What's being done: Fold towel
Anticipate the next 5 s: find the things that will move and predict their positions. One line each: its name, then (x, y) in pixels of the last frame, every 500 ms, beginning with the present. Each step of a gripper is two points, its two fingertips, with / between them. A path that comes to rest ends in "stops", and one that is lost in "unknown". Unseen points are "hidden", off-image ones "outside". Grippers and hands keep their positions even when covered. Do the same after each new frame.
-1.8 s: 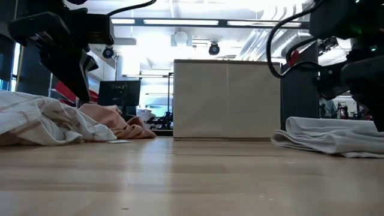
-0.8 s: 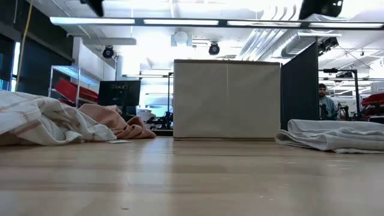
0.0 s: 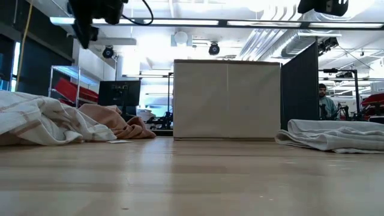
white towel with red checks: (42, 120) (42, 120) (42, 120) (42, 117) (43, 107) (47, 116) (47, 116) (47, 116) (46, 116) (65, 107) (151, 83)
robot's left gripper: (86, 47)/(86, 37) outside (9, 92)/(9, 89) (14, 88)/(14, 88) (22, 66)/(22, 63) (44, 74)/(53, 69) (57, 93)/(59, 96) (132, 15)/(132, 15) (85, 79)/(88, 78) (53, 85)/(53, 85) outside
robot's right gripper: (300, 12)/(300, 12) (297, 14)/(297, 14) (293, 18)/(293, 18) (293, 18)/(293, 18) (293, 18)/(293, 18) (293, 18)/(293, 18) (293, 18)/(293, 18) (274, 11)/(274, 11) (276, 11)/(276, 11) (281, 18)/(281, 18) (272, 10)/(272, 11)

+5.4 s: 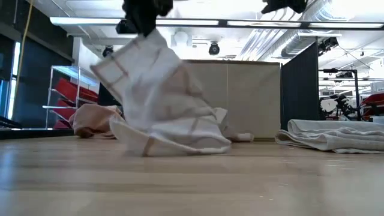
white towel with red checks: (165, 105) (187, 93) (184, 96) (181, 99) (181, 99) (182, 101) (196, 84) (243, 102) (290, 119) (303, 127) (301, 121)
robot's left gripper: (153, 47)/(153, 47) (208, 18)/(210, 12) (159, 22)/outside (94, 38)/(91, 30) (52, 72)/(46, 66) (53, 81)/(47, 75) (80, 75)/(76, 69) (136, 48)/(134, 39) (144, 69)/(139, 60) (146, 140)/(132, 137) (129, 156)/(128, 156)
robot's right gripper: (261, 3)/(262, 13) (276, 25)/(277, 33) (272, 16)/(273, 26) outside/(200, 2) (164, 10)/(170, 19) (178, 52)/(182, 52) outside outside outside outside outside

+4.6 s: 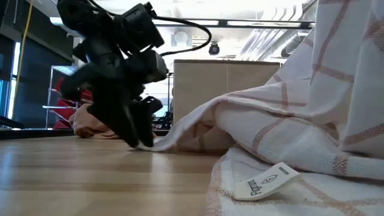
white towel with red checks: (303, 127) (300, 120) (292, 127) (284, 134) (276, 141) (276, 142) (276, 142) (278, 138) (272, 119) (264, 126) (263, 131)
robot's left gripper: (148, 149)/(134, 148) (110, 140)/(110, 140) (95, 54)/(95, 54) (106, 91)/(106, 91) (117, 91)/(117, 91) (117, 91)/(117, 91) (113, 89)/(113, 89) (113, 88)/(113, 88) (132, 34)/(132, 34) (74, 70)/(74, 70) (76, 90)/(76, 90)
robot's right gripper: outside outside outside (342, 85)/(342, 85) (361, 8)/(355, 22) outside outside/(383, 152) outside outside (287, 59)/(287, 59) (284, 70)/(288, 83)

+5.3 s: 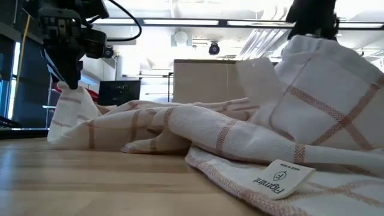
white towel with red checks: (264, 131) (264, 131) (262, 129) (241, 114) (173, 72) (189, 62) (207, 58) (224, 70) (196, 103) (189, 116) (185, 115)
robot's left gripper: (74, 89)/(74, 89) (80, 87)/(80, 87) (80, 87)/(80, 87) (98, 49)/(98, 49) outside outside outside outside outside outside outside
robot's right gripper: (288, 26)/(289, 41) (314, 69)/(308, 73) (290, 94)/(286, 94) (289, 22)/(289, 22) outside outside outside outside outside outside outside

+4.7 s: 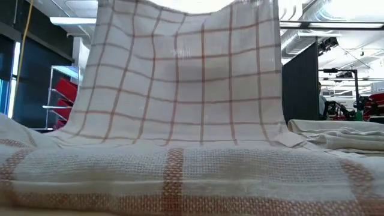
white towel with red checks: (183, 120) (186, 111) (207, 84) (201, 84) (194, 86) (185, 90) (176, 94) (172, 95) (173, 94) (177, 93) (186, 96)

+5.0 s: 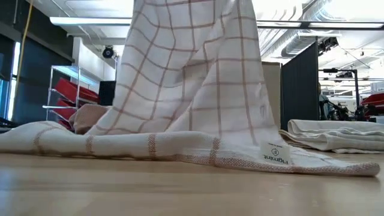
white towel with red checks: (186, 96) (206, 71) (210, 56) (200, 78) (192, 102) (201, 120) (180, 126) (180, 130) (185, 133) (193, 123) (195, 133)
robot's left gripper: outside outside outside outside outside outside (102, 6)/(102, 6) (114, 8)/(114, 8) (97, 25)/(97, 25) (24, 17)/(24, 17) outside
robot's right gripper: outside outside outside outside outside outside (269, 8)/(269, 9) (261, 14)/(261, 14) (284, 29)/(284, 29) (373, 24)/(373, 24) outside

